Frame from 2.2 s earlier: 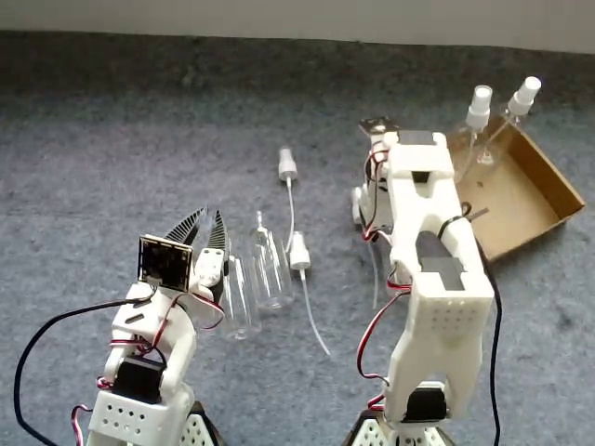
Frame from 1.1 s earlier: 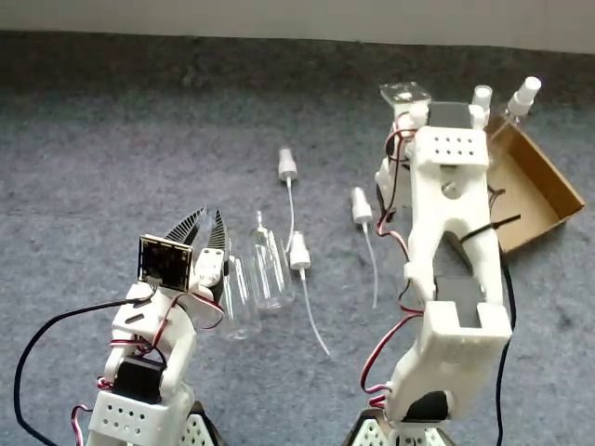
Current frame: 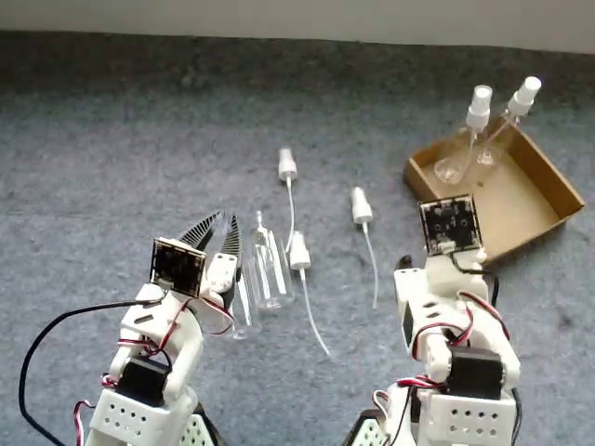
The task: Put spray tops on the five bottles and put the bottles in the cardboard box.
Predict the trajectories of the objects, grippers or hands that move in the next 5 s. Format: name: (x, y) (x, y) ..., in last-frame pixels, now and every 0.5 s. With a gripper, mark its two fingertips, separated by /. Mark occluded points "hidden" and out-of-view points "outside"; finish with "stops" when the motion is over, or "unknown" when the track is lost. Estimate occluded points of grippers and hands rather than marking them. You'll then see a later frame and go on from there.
clear plastic bottle: (437, 297) (435, 303) (437, 303) (432, 305) (431, 305) (429, 305) (429, 306) (429, 306) (427, 305) (408, 302) (370, 295)
white spray top with tube: (289, 182) (289, 182) (289, 182) (289, 182) (289, 182) (289, 182) (283, 181) (273, 178) hidden hidden (255, 107)
left gripper: (222, 211)/(233, 214) (217, 227)/(230, 231) (218, 211)/(233, 214) (262, 194)/(283, 199) (264, 181)/(288, 187) (266, 168)/(294, 175) (269, 160)/(292, 166) (278, 156)/(290, 161) (289, 138)/(303, 143) (286, 100)/(303, 105) (259, 53)/(283, 59)
right gripper: (406, 256)/(459, 255) (413, 258)/(462, 262) (411, 262)/(463, 266) (408, 258)/(458, 263) (407, 259)/(457, 263) (406, 259)/(456, 263) (405, 259)/(456, 263) (405, 259)/(456, 263) (402, 260)/(453, 262) (379, 263)/(429, 261) (335, 268)/(384, 256)

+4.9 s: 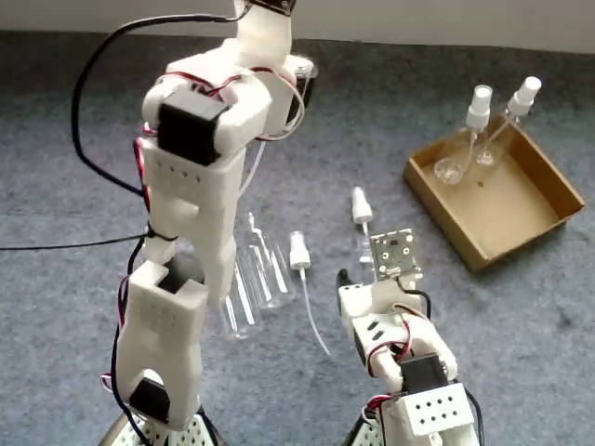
clear plastic bottle: (377, 298) (346, 278) (334, 256) (340, 256) (346, 256) (347, 251) (347, 247) (352, 242) (359, 237) stops
white spray top with tube: (270, 116) (203, 94) (181, 163) (208, 198) (234, 232) (259, 175) (284, 118) (313, 94) (346, 93) (350, 91) hidden
left gripper: (277, 68)/(297, 73) (199, 24)/(235, 33) (184, 101)/(218, 111) (212, 145)/(244, 157) (240, 189)/(270, 203) (249, 136)/(279, 148) (258, 83)/(289, 93) (280, 59)/(312, 69) (312, 54)/(345, 64) (314, 55)/(345, 65) (314, 59)/(334, 66)
right gripper: (342, 269)/(391, 260) (310, 257)/(358, 238) (297, 234)/(343, 214) (305, 236)/(351, 217) (312, 238)/(359, 221) (312, 232)/(358, 214) (312, 225)/(357, 207) (317, 217)/(364, 200) (325, 207)/(375, 193) stops

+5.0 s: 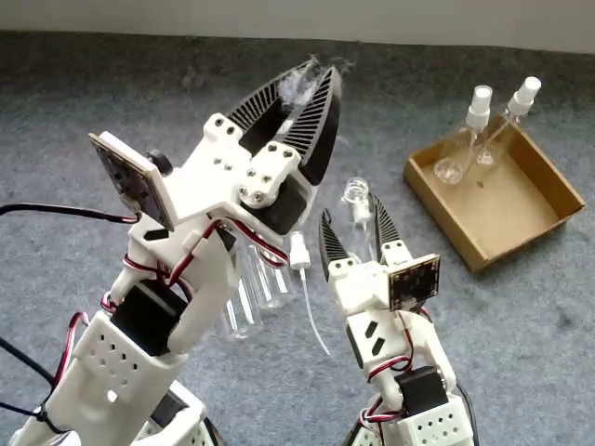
clear plastic bottle: (359, 238) (363, 237) (382, 235) stops
white spray top with tube: hidden (264, 130) (270, 118) (270, 118) (270, 118) (268, 119) (266, 120) (245, 148) (239, 150) (217, 164) (213, 168)
left gripper: (314, 59)/(334, 66) (240, 69)/(259, 71) (242, 100)/(259, 103) (240, 106)/(258, 110) (238, 111)/(257, 117) (238, 111)/(259, 119) (237, 111)/(261, 122) (229, 127)/(248, 135) (222, 132)/(238, 135) (199, 150)/(222, 153) (184, 144)/(213, 148)
right gripper: (325, 209)/(372, 193) (331, 206)/(379, 192) (355, 200)/(405, 192) (355, 202)/(406, 194) stops

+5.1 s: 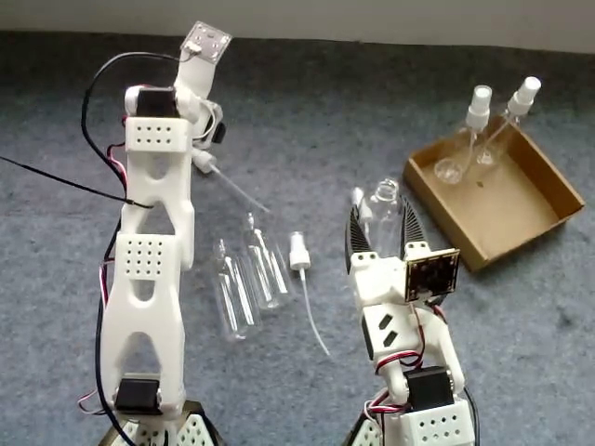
white spray top with tube: (214, 168) (214, 168) (214, 168) (210, 165) (207, 160) (205, 155) (205, 155) (205, 155) (191, 137) (178, 119) (162, 102)
left gripper: (181, 141)/(212, 145) (181, 153)/(218, 148) (186, 164)/(221, 158) (190, 160)/(216, 154) (188, 154)/(221, 140) (183, 151)/(235, 127) (182, 151)/(226, 131) (187, 151)/(206, 141) (176, 129)/(195, 121) (165, 106)/(184, 100) (150, 80)/(169, 76)

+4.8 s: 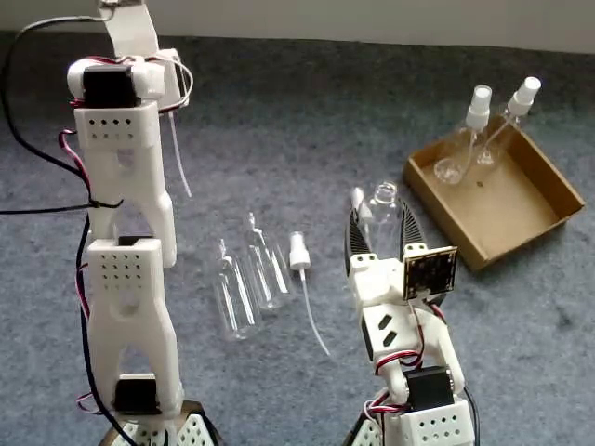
clear plastic bottle: (379, 241) (379, 241) (379, 241) (379, 241) (379, 241) (379, 241) (379, 241) (379, 241) (379, 241) (379, 241) (366, 242)
white spray top with tube: (170, 108) (150, 93) (144, 153) (156, 214) (162, 238) (167, 262) (171, 263) (173, 263) (173, 263) (164, 261) hidden
left gripper: (159, 92)/(178, 88) (136, 61)/(157, 59) (136, 130)/(157, 130) (154, 202)/(172, 205) (159, 222)/(177, 225) (164, 242)/(181, 245) (162, 242)/(190, 249) (156, 239)/(191, 248) (162, 244)/(193, 256) (163, 242)/(182, 248) (145, 196)/(165, 202)
right gripper: (353, 208)/(403, 200) (353, 208)/(403, 200) (353, 208)/(403, 200) (353, 208)/(403, 200) (353, 208)/(403, 200) (353, 208)/(403, 200) (353, 208)/(403, 200) (353, 208)/(403, 200) (353, 208)/(403, 200) (353, 208)/(403, 200) (337, 213)/(385, 202)

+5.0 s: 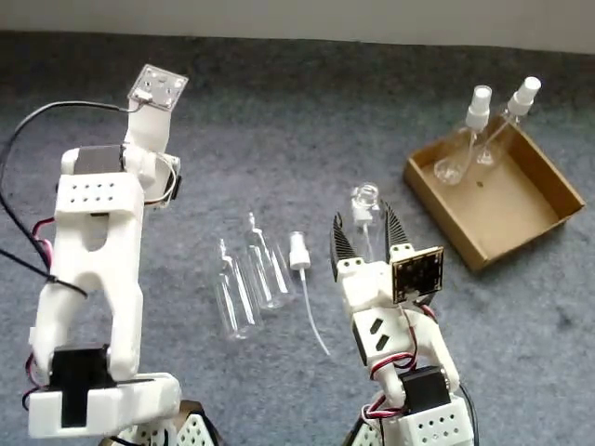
clear plastic bottle: (366, 242) (364, 242) (358, 244) (351, 246) stops
white spray top with tube: hidden (169, 190) (230, 157) (292, 124) (312, 108) (320, 100) (322, 97) (321, 97) (327, 119) (345, 171) (346, 199)
left gripper: (145, 196)/(165, 202) (171, 152)/(193, 158) (224, 119)/(253, 123) (278, 85)/(313, 89) (293, 72)/(332, 76) (298, 68)/(337, 71) (297, 64)/(338, 67) (297, 63)/(338, 67) (308, 86)/(346, 91) (334, 140)/(365, 150) (337, 169)/(365, 182)
right gripper: (337, 213)/(385, 202) (335, 214)/(382, 202) (326, 219)/(372, 204) (317, 225)/(362, 207) stops

